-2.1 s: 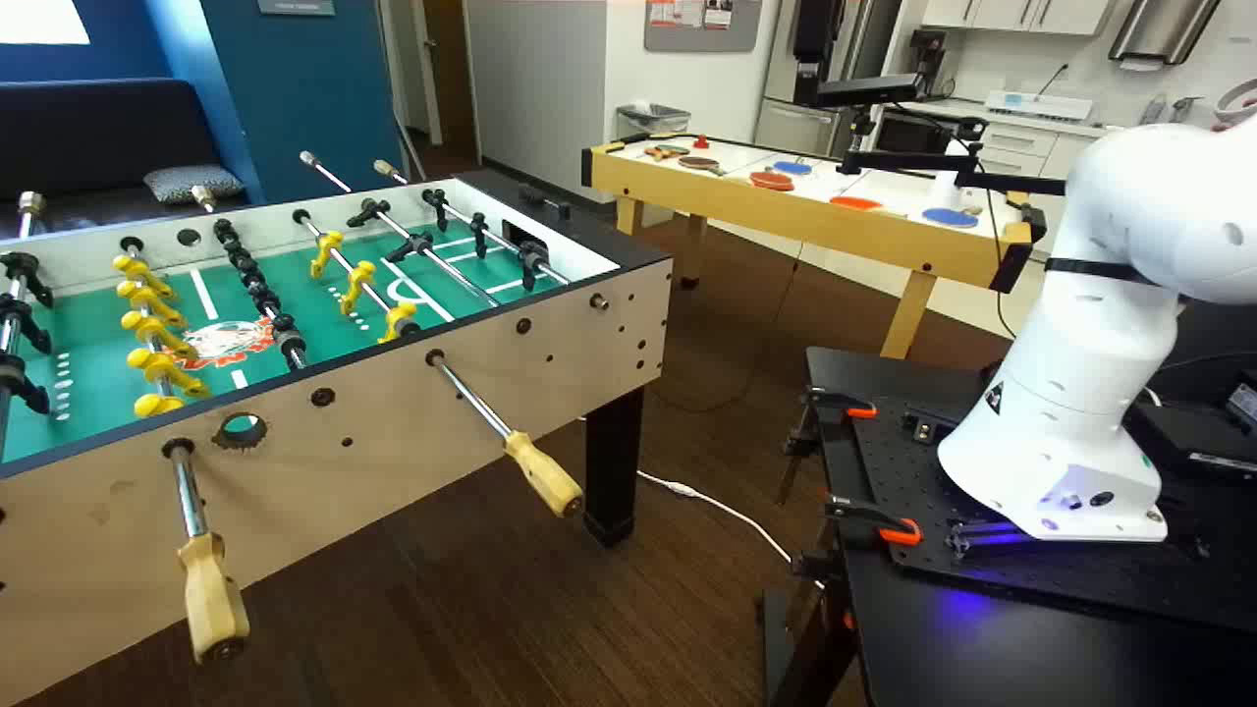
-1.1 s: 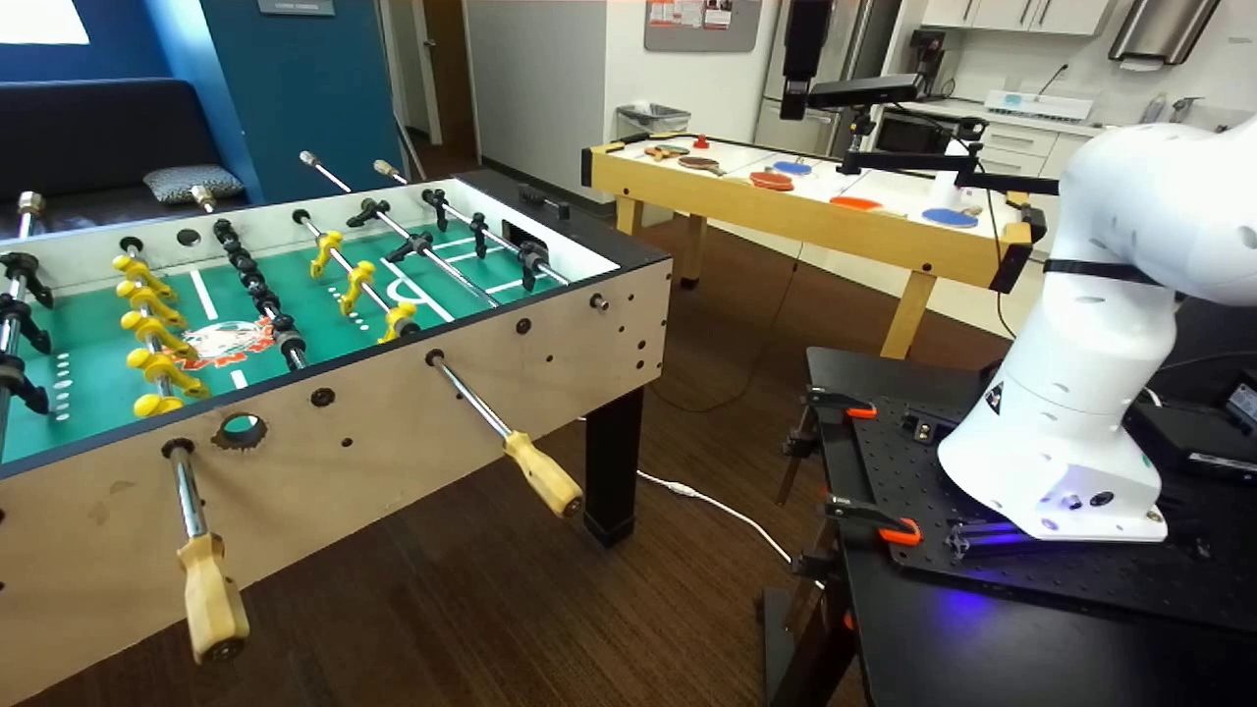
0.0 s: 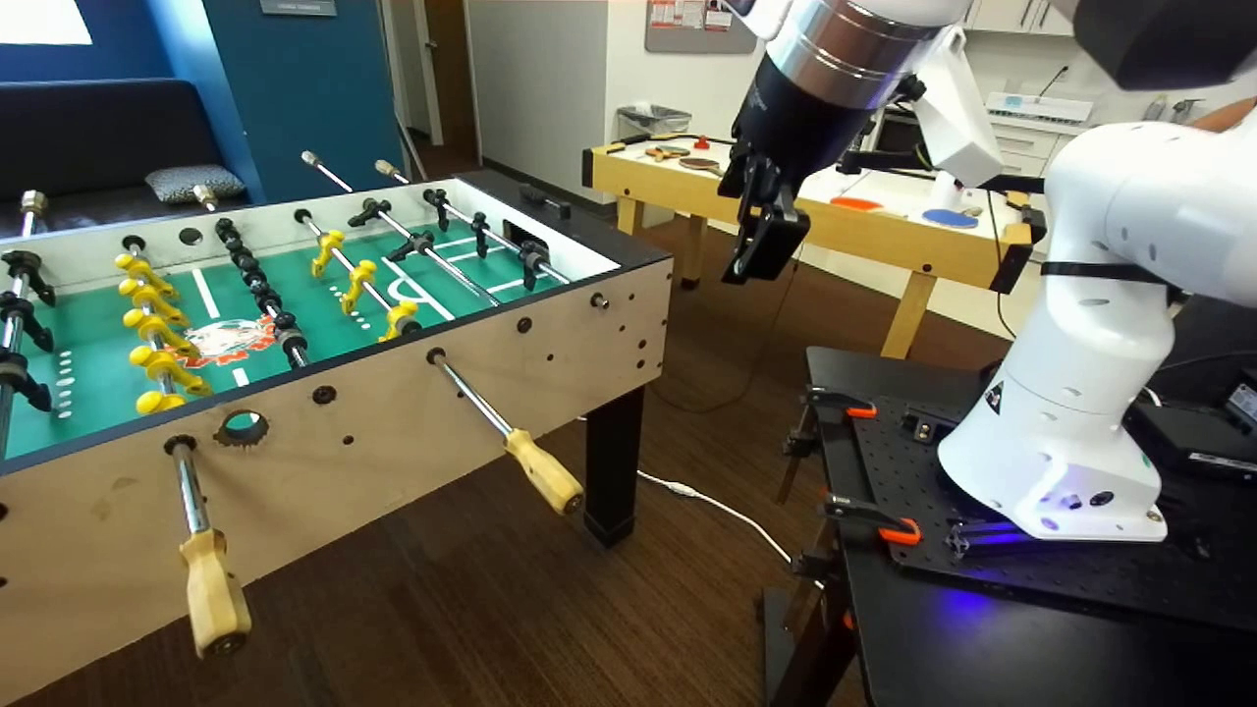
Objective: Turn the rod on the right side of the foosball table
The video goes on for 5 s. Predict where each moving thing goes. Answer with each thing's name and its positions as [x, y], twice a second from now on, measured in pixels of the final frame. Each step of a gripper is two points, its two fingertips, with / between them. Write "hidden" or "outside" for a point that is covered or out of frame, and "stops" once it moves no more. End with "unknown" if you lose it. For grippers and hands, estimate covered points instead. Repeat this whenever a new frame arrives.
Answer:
gripper: [723, 198]/[728, 278] [713, 239]/[714, 335] [684, 333]/[685, 444] [655, 424]/[665, 527] [656, 484]/[669, 581] [662, 445]/[670, 529] [640, 463]/[646, 531] [588, 494]/[592, 557] [589, 495]/[594, 557] [596, 484]/[599, 539] [593, 481]/[596, 532]

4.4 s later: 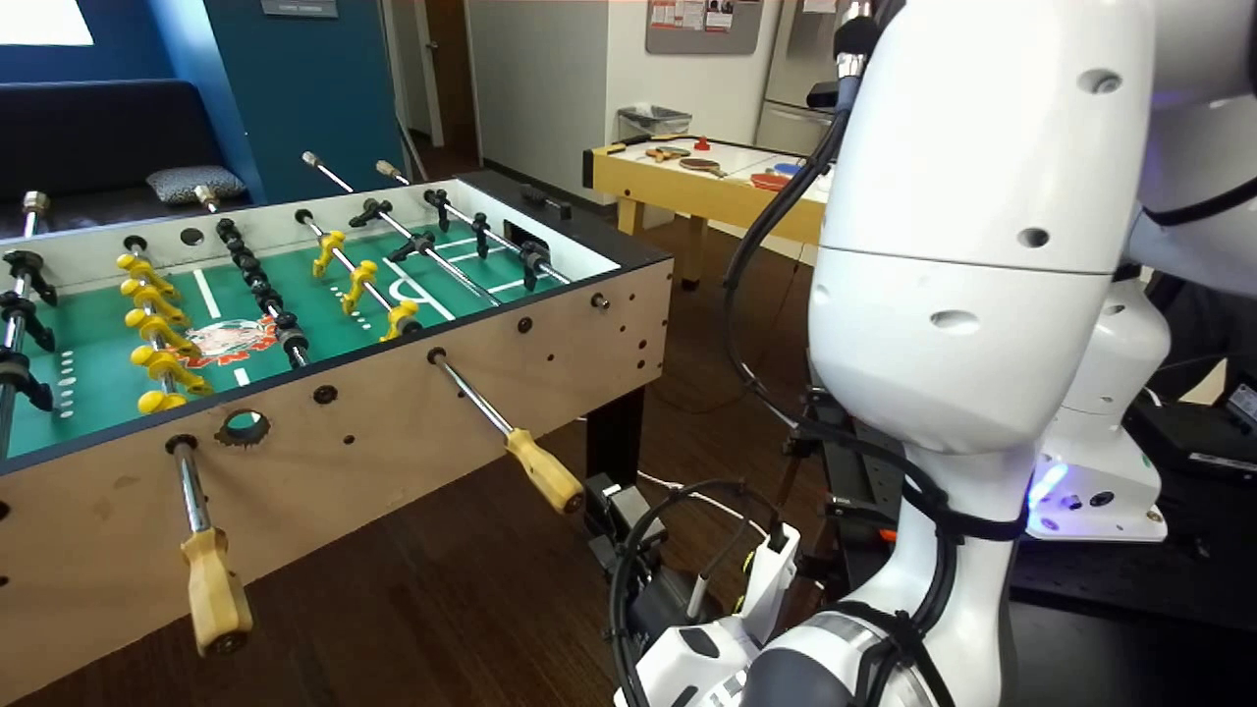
gripper: [595, 485]/[599, 542] [595, 481]/[598, 533] [576, 473]/[578, 524] [560, 469]/[564, 517] [557, 476]/[559, 499] [555, 476]/[562, 495] [548, 482]/[566, 492] [544, 489]/[570, 486] [542, 494]/[571, 482] stops

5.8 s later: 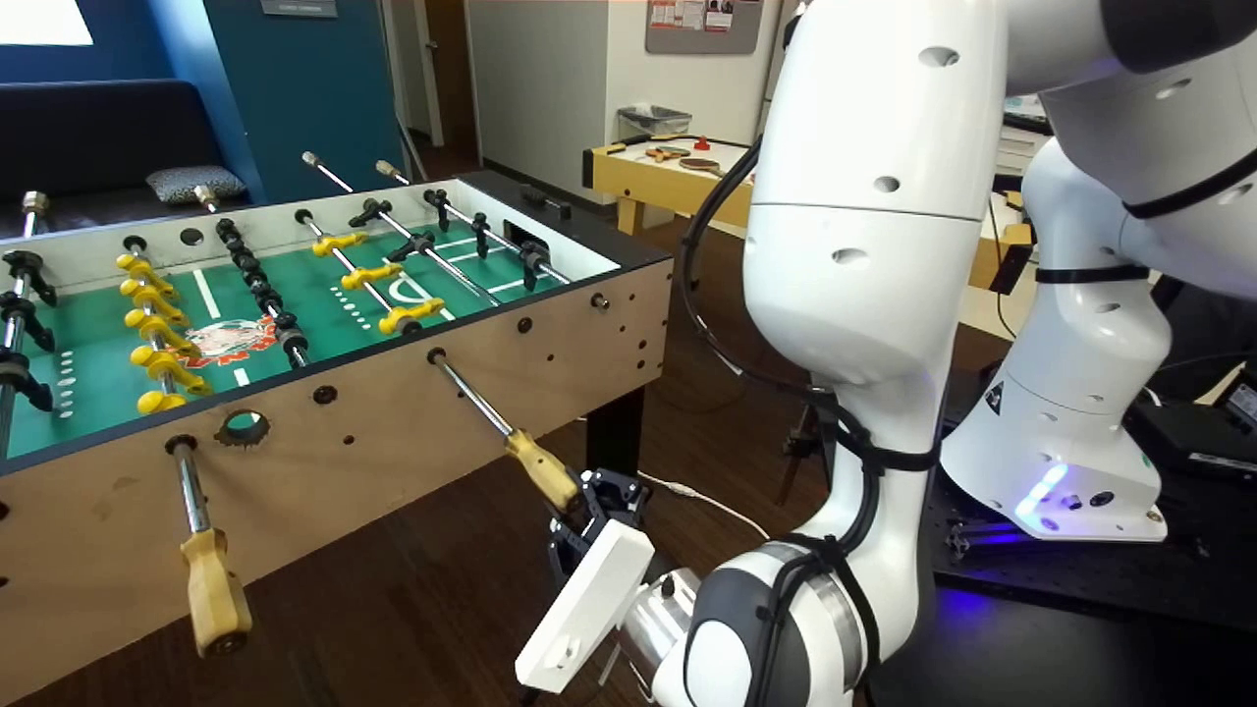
gripper: [554, 502]/[571, 474] [561, 500]/[569, 471] [565, 496]/[564, 469] [566, 495]/[562, 470] [569, 491]/[559, 470] [572, 487]/[554, 473] [576, 482]/[553, 477] [579, 476]/[557, 475] [651, 465]/[618, 464] [657, 514]/[602, 501] [594, 473]/[535, 417]

